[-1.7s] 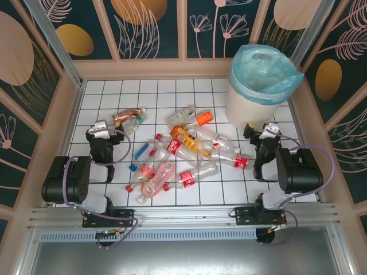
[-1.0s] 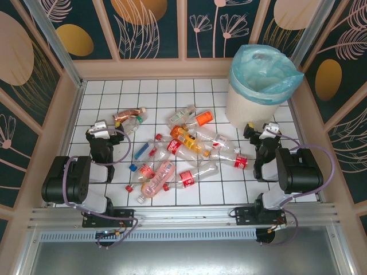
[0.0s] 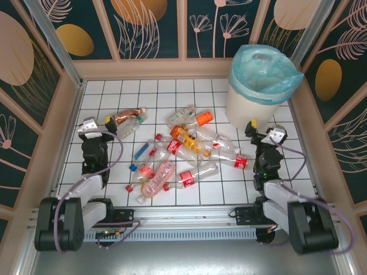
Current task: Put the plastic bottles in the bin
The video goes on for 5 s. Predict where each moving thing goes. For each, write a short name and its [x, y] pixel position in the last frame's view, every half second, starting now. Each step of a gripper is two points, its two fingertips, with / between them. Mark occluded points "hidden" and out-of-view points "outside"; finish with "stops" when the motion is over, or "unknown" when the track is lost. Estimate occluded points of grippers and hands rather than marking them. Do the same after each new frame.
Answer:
clear bottle with red label and red cap: [235, 160] [235, 160] [235, 160] [235, 160] [235, 160] [235, 160] [235, 160] [236, 158] [237, 151] [234, 135] [230, 119]
robot's left gripper: [88, 122]/[106, 117] [109, 110]/[125, 109] [170, 118]/[183, 128] [207, 130]/[216, 146] [211, 130]/[219, 147] [211, 131]/[219, 147] [211, 131]/[219, 148] [211, 132]/[219, 148] [212, 126]/[221, 143] [211, 117]/[221, 134] [198, 100]/[214, 112]
robot's right gripper: [256, 119]/[277, 125] [245, 129]/[259, 136] [255, 141]/[265, 155] [263, 152]/[268, 168] [258, 159]/[261, 174] [257, 159]/[258, 171] [259, 159]/[260, 169] [261, 160]/[261, 165] [266, 153]/[267, 157] [264, 136]/[266, 140] [260, 113]/[263, 115]

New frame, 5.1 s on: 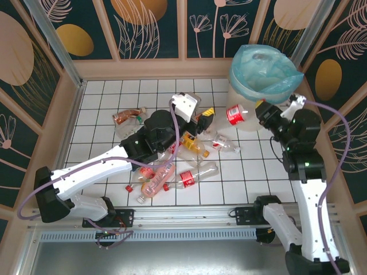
clear bottle with red label and red cap: [230, 116] [242, 99] [254, 81] hidden hidden [257, 87] hidden hidden [257, 87] stops
robot's left gripper: [195, 97]/[211, 108] [199, 71]/[216, 79] [219, 82]/[233, 90] [216, 92]/[230, 101] [214, 94]/[228, 103] [206, 94]/[221, 103] [189, 112]/[203, 121] [195, 137]/[205, 150] [206, 144]/[214, 159] [210, 144]/[217, 160] [211, 145]/[217, 161]
robot's right gripper: [259, 103]/[263, 106] [277, 17]/[283, 20] [275, 31]/[282, 33] [252, 65]/[258, 65] [247, 70]/[258, 71] [254, 45]/[267, 48] [219, 93]/[231, 95] [235, 138]/[243, 143] [243, 151]/[247, 159] [240, 152]/[242, 160] [239, 150]/[240, 158]

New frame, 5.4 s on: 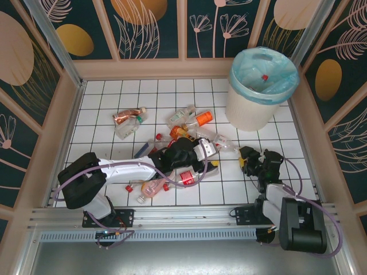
clear bottle with white cap: [214, 139] [213, 138] [213, 136] [213, 134] stops
robot's left gripper: [211, 145]/[218, 161] [211, 146]/[218, 161] [211, 145]/[219, 160] [212, 144]/[219, 159] [212, 144]/[219, 159] [211, 143]/[219, 158] [210, 142]/[218, 157] [209, 139]/[218, 154] stops
robot's right gripper: [239, 149]/[239, 157] [239, 147]/[238, 155] [237, 146]/[236, 152] [236, 145]/[235, 148] [237, 144]/[236, 147] [237, 142]/[237, 144] [238, 141]/[237, 148] [243, 138]/[244, 148] [239, 135]/[241, 144] [238, 131]/[239, 140] [238, 129]/[238, 137]

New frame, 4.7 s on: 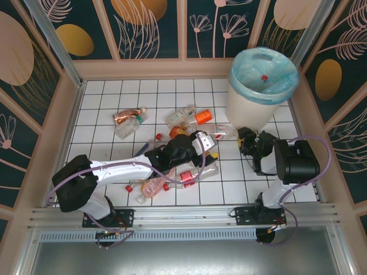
clear bottle with white cap: [214, 132] [214, 132] [214, 132] [216, 129] [214, 125] [204, 116] [213, 79] hidden hidden hidden hidden
robot's left gripper: [208, 137]/[217, 152] [207, 138]/[216, 153] [207, 137]/[216, 153] [205, 132]/[215, 148] [195, 125]/[207, 141] [183, 120]/[197, 135] [180, 116]/[196, 130] [182, 116]/[198, 130] [183, 117]/[198, 130] [183, 119]/[198, 133] [184, 121]/[199, 134]
robot's right gripper: [238, 130]/[239, 138] [237, 129]/[238, 136] [238, 131]/[239, 135] [244, 123]/[246, 126] [239, 118]/[243, 121] [229, 106]/[234, 107] [217, 64]/[223, 65] [271, 32]/[279, 34] [267, 56]/[274, 58] [257, 78]/[265, 80] [253, 73]/[267, 77]

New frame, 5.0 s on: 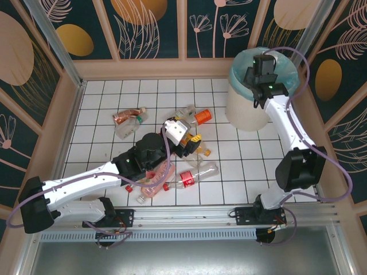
clear bottle with red label and red cap: [193, 176] [193, 176] [193, 176] [193, 176] [193, 176] [193, 176] [193, 175] [192, 174] [193, 175] [193, 174] [191, 165]
robot's left gripper: [184, 121]/[199, 134] [184, 120]/[199, 133] [168, 135]/[184, 146] [149, 169]/[163, 172] [136, 167]/[151, 166] [133, 182]/[148, 181] [129, 178]/[144, 174] [128, 176]/[142, 173] [128, 176]/[143, 173] [128, 173]/[142, 170] [141, 136]/[157, 137]
robot's right gripper: [253, 73]/[267, 77] [232, 65]/[249, 67] [181, 137]/[191, 127] [167, 167]/[171, 155] [170, 177]/[172, 166] [168, 192]/[168, 182] [170, 196]/[168, 185] [169, 193]/[167, 182] [169, 192]/[167, 182] [171, 188]/[170, 181] [172, 157]/[174, 151]

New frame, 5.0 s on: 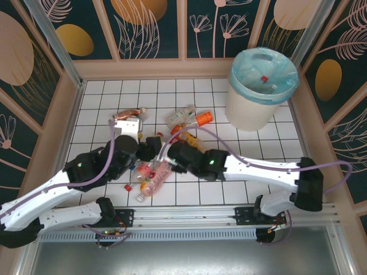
clear bottle with red label and red cap: [191, 165] [235, 100] [264, 72] [254, 70] [250, 76] [249, 81] stops
robot's left gripper: [142, 135]/[158, 137] [180, 110]/[196, 115] [180, 109]/[196, 114] [177, 117]/[192, 122] [177, 118]/[192, 123] [177, 121]/[192, 125] [176, 123]/[192, 128] [157, 115]/[172, 115] [126, 131]/[138, 125] [128, 144]/[139, 138] [131, 145]/[142, 140]
robot's right gripper: [173, 156]/[175, 150] [226, 73]/[234, 71] [270, 37]/[280, 38] [258, 43]/[266, 44] [252, 59]/[265, 62] [256, 58]/[270, 62] [248, 57]/[260, 61] [196, 81]/[208, 79] [156, 118]/[165, 114] [154, 131]/[162, 126] [156, 136]/[163, 131]

